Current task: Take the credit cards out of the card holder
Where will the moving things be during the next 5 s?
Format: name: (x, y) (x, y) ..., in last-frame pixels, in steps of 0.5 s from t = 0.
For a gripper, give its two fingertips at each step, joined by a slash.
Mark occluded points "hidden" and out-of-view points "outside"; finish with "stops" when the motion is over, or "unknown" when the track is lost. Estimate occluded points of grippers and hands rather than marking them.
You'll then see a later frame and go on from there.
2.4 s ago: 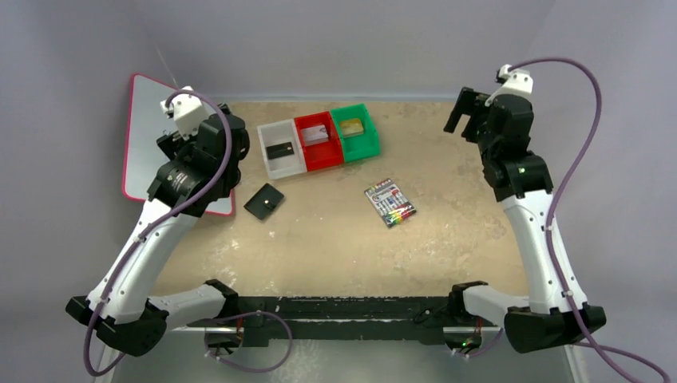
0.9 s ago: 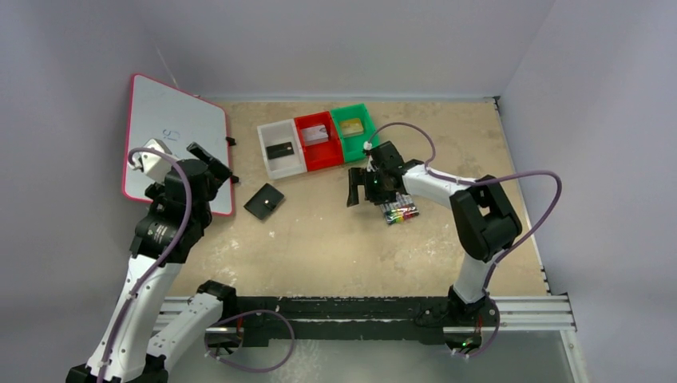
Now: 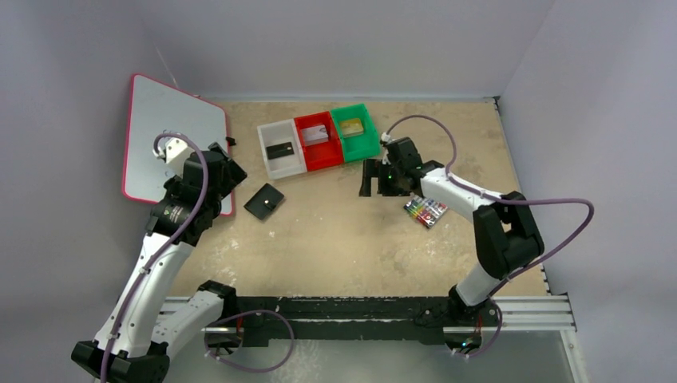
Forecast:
pack of coloured markers: (428, 205) (441, 203) (456, 200) (470, 203) (479, 205) (479, 205) (479, 205) (479, 205) (479, 205) (479, 205) hidden
joined white, red and green bins: (318, 141) (318, 141) (318, 141) (318, 141) (318, 141) (318, 141) (318, 141) (319, 141) (327, 150) (338, 161) (347, 170)
robot's left gripper: (208, 190)/(234, 167) (207, 190)/(234, 168) (210, 194)/(238, 173) (221, 198)/(249, 179) (226, 202)/(254, 184) (226, 203)/(254, 185) (224, 205)/(252, 187) (224, 207)/(251, 188) (225, 208)/(252, 190) (239, 206)/(266, 192) (241, 198)/(267, 186)
robot's right gripper: (362, 191)/(388, 190) (388, 198)/(415, 205) (411, 187)/(437, 200) (411, 180)/(437, 192) (420, 172)/(446, 183) (358, 126)/(384, 124) (331, 133)/(356, 127) (334, 147)/(358, 141) (342, 158)/(367, 154) (354, 171)/(380, 169) (363, 183)/(390, 183)

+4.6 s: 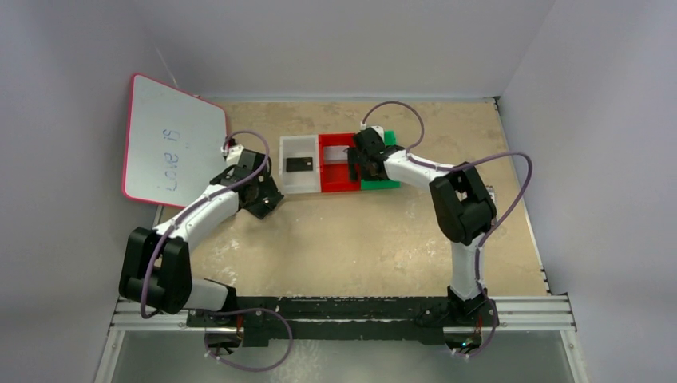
black card holder: (264, 201) (264, 201) (260, 208) (271, 223) (288, 233) (308, 240) (331, 246) (331, 245) (332, 247) (335, 254) (337, 260)
joined white, red and green bins: (340, 163) (349, 171) (350, 173) (359, 183) stops
robot's left gripper: (240, 205)/(267, 192) (236, 196)/(261, 183) (247, 201)/(267, 190) (264, 215)/(283, 206) (272, 225)/(290, 215) (297, 241)/(309, 235) (315, 256)/(329, 250) (300, 251)/(315, 242) (302, 254)/(316, 245) (311, 254)/(324, 248) (326, 253)/(335, 250)
robot's right gripper: (356, 174)/(382, 172) (364, 184)/(391, 185) (367, 186)/(394, 187) (376, 198)/(404, 197) (374, 191)/(403, 190) (371, 199)/(397, 201) (366, 226)/(385, 228) (344, 225)/(357, 222) (328, 237)/(338, 232) (338, 259)/(342, 257) (345, 248)/(359, 246)

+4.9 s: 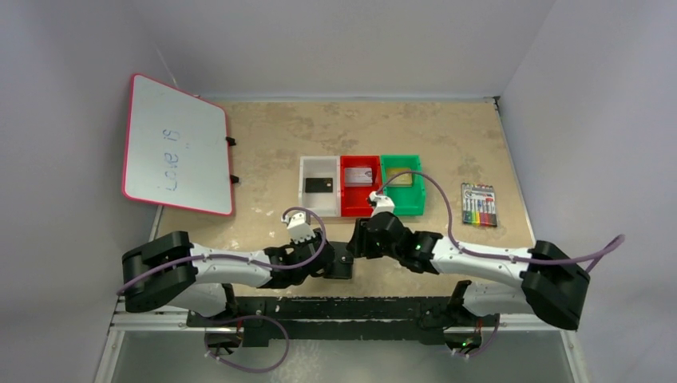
robot's left gripper: (326, 252)/(334, 250) (315, 257)/(325, 253) (321, 260)/(330, 256) (322, 258)/(331, 255) (328, 254)/(335, 252) (330, 254)/(338, 251) (326, 257)/(335, 253) (328, 260)/(336, 257) (332, 262)/(337, 260) stops
robot's right gripper: (346, 247)/(358, 245) (340, 255)/(355, 253) (334, 255)/(345, 255) (335, 256)/(345, 255) (340, 259)/(345, 258) (342, 255)/(352, 255) (347, 271)/(357, 273) (350, 251)/(355, 252) (355, 251)/(366, 253) (347, 256)/(353, 257) (346, 254)/(356, 253)

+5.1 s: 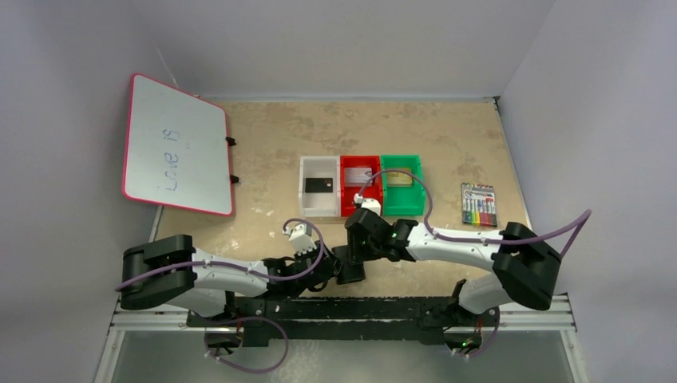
robot's left gripper: (334, 266)/(341, 263) (334, 266)/(340, 263) (333, 266)/(340, 263) (334, 265)/(340, 263) (337, 264)/(343, 262) (337, 264)/(343, 262) (336, 264)/(343, 262) (332, 265)/(346, 260) (321, 262)/(339, 255) (323, 257)/(340, 250) (329, 255)/(343, 249)
robot's right gripper: (346, 255)/(357, 254) (345, 259)/(359, 256) (348, 261)/(360, 259) (350, 260)/(357, 259) (354, 252)/(357, 252) (351, 265)/(367, 264) (356, 260)/(359, 260) (353, 260)/(355, 260) (351, 243)/(360, 241) (348, 254)/(356, 252) (346, 259)/(358, 256)

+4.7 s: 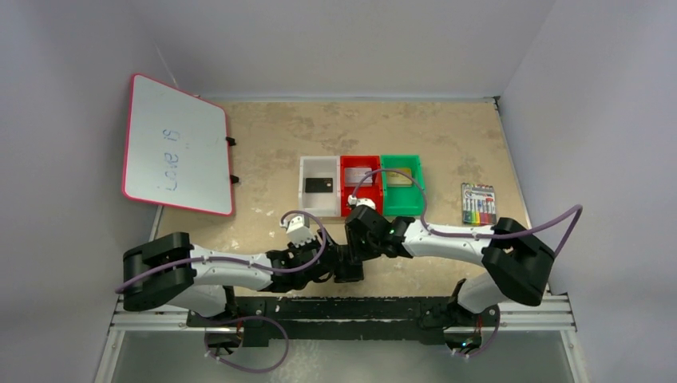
black card holder: (348, 263) (348, 264) (348, 264) (348, 264) (350, 262) (353, 258) (347, 255) (349, 252) (357, 251) stops
robot's left gripper: (324, 256)/(340, 249) (330, 255)/(343, 249) (331, 255)/(341, 250) (333, 263)/(344, 259) (340, 261)/(346, 259) (330, 261)/(343, 257) (299, 256)/(316, 249) (294, 257)/(312, 250) (312, 255)/(332, 250) (312, 236)/(335, 228) (310, 244)/(332, 237)
robot's right gripper: (347, 258)/(356, 255) (347, 257)/(360, 254) (345, 263)/(354, 261) (349, 263)/(352, 263) (352, 262)/(352, 262) (363, 246)/(363, 246) (352, 233)/(352, 233) (385, 236)/(385, 236) (395, 243)/(396, 243) (397, 225)/(406, 231) (364, 227)/(367, 227)

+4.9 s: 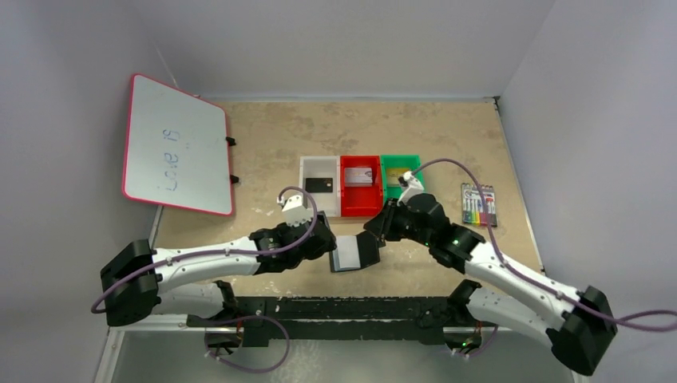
robot's left gripper: (311, 244)/(333, 237) (309, 243)/(331, 236) (333, 248)/(353, 243) (347, 247)/(362, 243) (370, 248)/(379, 246) (376, 252)/(385, 251) (372, 251)/(381, 250) (357, 243)/(367, 242) (329, 239)/(340, 237) (320, 240)/(333, 236) (335, 244)/(348, 242)
robot's right gripper: (365, 225)/(369, 225) (369, 246)/(371, 246) (370, 249)/(372, 249) (372, 250)/(375, 251) (381, 244)/(386, 246) (399, 235)/(405, 239) (387, 235)/(394, 238) (376, 233)/(384, 235) (359, 236)/(365, 237) (358, 242)/(362, 242) (364, 250)/(368, 251)

